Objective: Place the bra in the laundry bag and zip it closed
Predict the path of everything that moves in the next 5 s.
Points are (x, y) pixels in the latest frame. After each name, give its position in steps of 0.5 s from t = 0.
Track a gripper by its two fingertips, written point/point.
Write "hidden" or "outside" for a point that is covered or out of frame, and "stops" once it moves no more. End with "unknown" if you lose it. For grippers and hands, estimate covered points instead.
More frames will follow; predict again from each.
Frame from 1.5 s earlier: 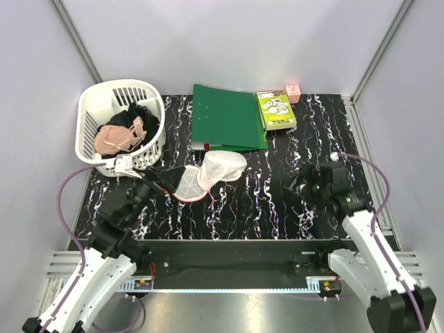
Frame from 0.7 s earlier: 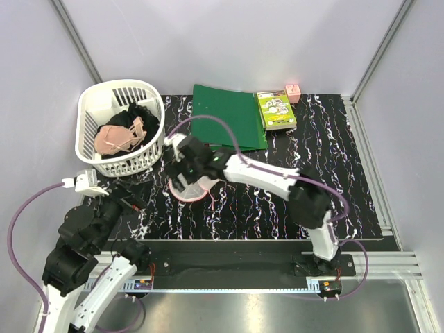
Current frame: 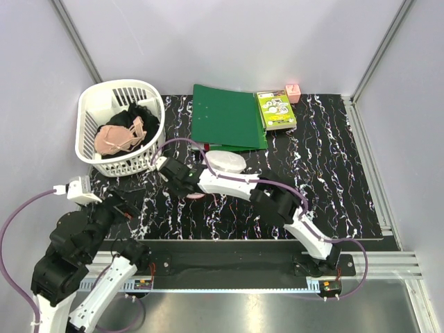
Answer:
white mesh laundry bag with pink trim: (211, 174) (217, 182) (223, 191) (227, 198) (225, 200) (224, 202) (222, 203) (203, 189) (205, 206) (206, 207) (215, 202)
robot's left gripper: (122, 194)/(144, 188) (133, 178)/(157, 172) (184, 199)/(201, 198) (190, 200)/(205, 194) (211, 204)/(218, 200) (211, 204)/(220, 200) (214, 211)/(214, 211) (188, 176)/(188, 176) (184, 184)/(184, 184) (180, 187)/(180, 187) (179, 193)/(179, 192)
robot's right gripper: (180, 191)/(180, 191) (205, 181)/(205, 181) (221, 171)/(221, 171) (222, 182)/(222, 182) (219, 187)/(219, 187) (221, 185)/(221, 185) (222, 187)/(222, 187) (230, 192)/(233, 185) (232, 208)/(241, 206) (224, 212)/(236, 209) (252, 202)/(254, 202)

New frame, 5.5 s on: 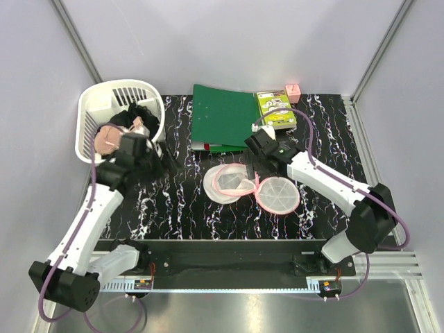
beige bra: (119, 137) (119, 137) (121, 137) (119, 133) (126, 161) (159, 188) (167, 191) (180, 189) (176, 207) (175, 217) (177, 218)
robot's left gripper: (161, 176)/(180, 166) (122, 128)/(138, 115) (124, 140)/(134, 132) (115, 119)/(115, 119) (99, 113)/(99, 113) (152, 168)/(152, 168) (174, 167)/(174, 167) (183, 157)/(183, 157) (176, 192)/(176, 192) (175, 183)/(175, 183) (176, 186)/(176, 186)
robot's right gripper: (255, 174)/(278, 169) (245, 180)/(267, 174) (250, 163)/(273, 160) (249, 164)/(272, 160) (241, 167)/(262, 165) (231, 171)/(248, 170) (234, 179)/(251, 178) (233, 179)/(250, 179) (232, 180)/(249, 179) (213, 197)/(226, 187) (178, 208)/(188, 191)

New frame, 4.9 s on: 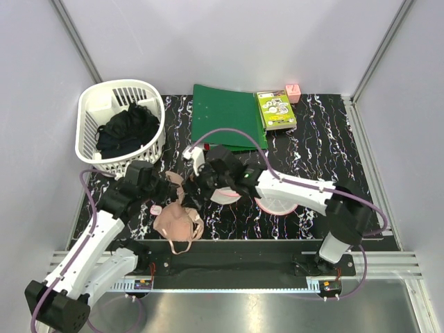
beige bra: (178, 218) (176, 217) (180, 219) (182, 222) (182, 224) (181, 225) (181, 225) (182, 222) (183, 216) (184, 225) (186, 238)
robot's left gripper: (177, 185)/(177, 185) (175, 188)/(175, 188) (156, 208)/(168, 190) (157, 200)/(171, 196) (157, 200)/(171, 181) (178, 181)/(196, 168) (189, 188)/(201, 186) (190, 183)/(190, 183) (183, 177)/(183, 177) (177, 200)/(177, 200) (165, 223)/(165, 223)
robot's right gripper: (182, 204)/(193, 187) (179, 198)/(183, 193) (188, 195)/(188, 195) (187, 197)/(187, 197) (188, 201)/(188, 201) (186, 204)/(186, 204) (187, 204)/(187, 204) (188, 204)/(189, 198) (196, 197)/(210, 178) (193, 198)/(209, 185) (194, 224)/(205, 215)

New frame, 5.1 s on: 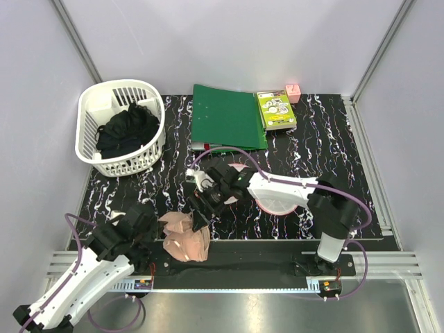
beige bra: (186, 238) (186, 235) (185, 224) (181, 209) (179, 192) (180, 214) (181, 227) (181, 232) stops
robot's left gripper: (165, 223)/(165, 223) (164, 222)/(164, 222) (166, 205)/(166, 205) (165, 160)/(165, 160) (172, 161)/(172, 161) (168, 191)/(168, 191) (168, 213)/(168, 213) (163, 229)/(167, 213) (145, 222)/(160, 201) (159, 218)/(172, 206) (166, 220)/(173, 215)
robot's right gripper: (194, 230)/(204, 219) (187, 227)/(198, 216) (184, 186)/(184, 186) (191, 161)/(197, 157) (189, 169)/(206, 160) (190, 183)/(203, 173) (188, 187)/(199, 178) (175, 215)/(182, 205) (180, 236)/(186, 228) (190, 231)/(205, 223) (194, 229)/(208, 227)

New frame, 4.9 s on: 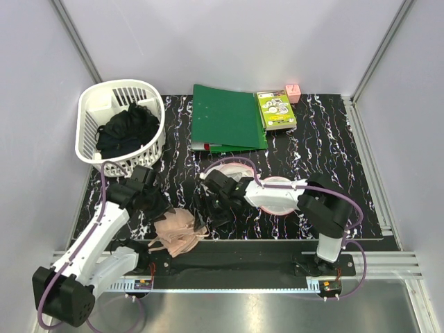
beige bra: (179, 232) (178, 230) (182, 205) (183, 189) (182, 188) stops
robot's left gripper: (166, 217)/(174, 211) (167, 220)/(173, 215) (158, 207)/(171, 196) (153, 196)/(168, 184) (162, 198)/(169, 190) (166, 202)/(170, 195) (168, 197)/(169, 195) (170, 197)/(170, 197) (172, 194)/(172, 194) (181, 206)/(181, 206) (177, 209)/(181, 198)
robot's right gripper: (195, 229)/(211, 226) (197, 233)/(200, 232) (196, 193)/(196, 193) (191, 186)/(205, 177) (187, 198)/(201, 197) (184, 198)/(192, 198) (185, 200)/(192, 201) (192, 205)/(200, 206) (193, 204)/(193, 204) (189, 205)/(191, 205) (188, 204)/(203, 204)

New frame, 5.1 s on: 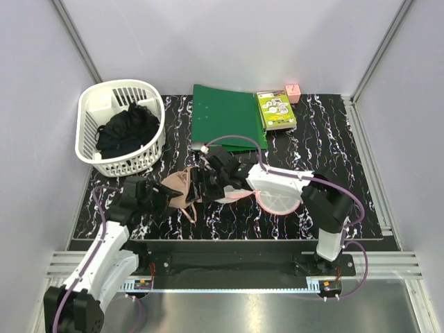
beige bra: (180, 188) (180, 190) (181, 190) (181, 191) (181, 191) (179, 192) (178, 193) (217, 168) (257, 160) (262, 172) (255, 177)
robot's left gripper: (175, 208)/(181, 193) (152, 201)/(164, 186) (162, 198)/(167, 192) (163, 199)/(168, 194) (164, 200)/(168, 196) (165, 201)/(169, 197) (163, 198)/(167, 194) (175, 169)/(188, 162) (215, 166)/(230, 165) (222, 170)/(226, 170) (228, 168)/(228, 168)
robot's right gripper: (187, 201)/(203, 201) (179, 181)/(196, 178) (187, 186)/(202, 179) (187, 188)/(201, 179) (185, 187)/(197, 178) (175, 192)/(186, 188) (175, 191)/(176, 191) (205, 161)/(206, 161) (265, 156)/(267, 156) (258, 169)/(260, 170) (252, 171)/(253, 173)

